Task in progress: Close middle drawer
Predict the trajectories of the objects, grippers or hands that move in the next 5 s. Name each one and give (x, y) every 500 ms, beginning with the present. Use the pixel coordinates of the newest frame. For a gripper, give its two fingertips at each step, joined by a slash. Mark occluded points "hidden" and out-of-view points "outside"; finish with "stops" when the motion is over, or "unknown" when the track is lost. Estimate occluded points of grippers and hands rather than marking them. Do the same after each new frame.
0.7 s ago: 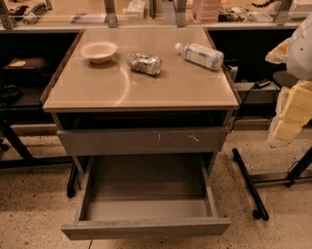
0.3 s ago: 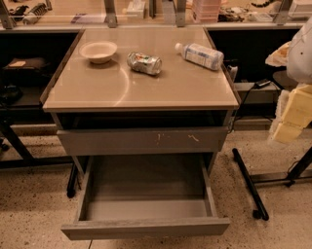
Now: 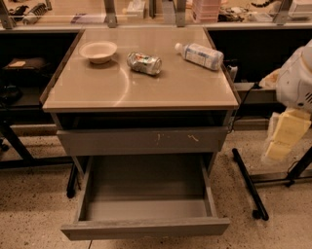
robot gripper: (269, 161)/(260, 85) (252, 180)/(248, 136) (247, 182)/(245, 162) (246, 188)/(244, 181) (241, 215)/(239, 209) (230, 236)/(229, 231) (225, 241)/(224, 236) (220, 242)/(219, 237) (215, 240)/(213, 236) stops

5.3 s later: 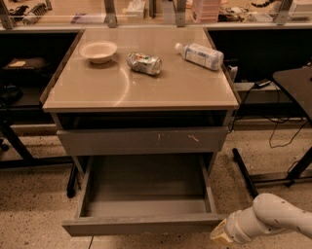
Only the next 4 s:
gray middle drawer: (145, 196) (145, 193) (145, 186) (145, 180) (144, 175) (145, 169) stops
robot gripper: (213, 240)/(211, 235) (207, 246)/(211, 226) (198, 231)/(201, 214) (188, 209)/(187, 204) (178, 198)/(178, 193) (186, 197)/(186, 193) (191, 199)/(190, 195) (190, 201)/(191, 194) (188, 207)/(192, 190)

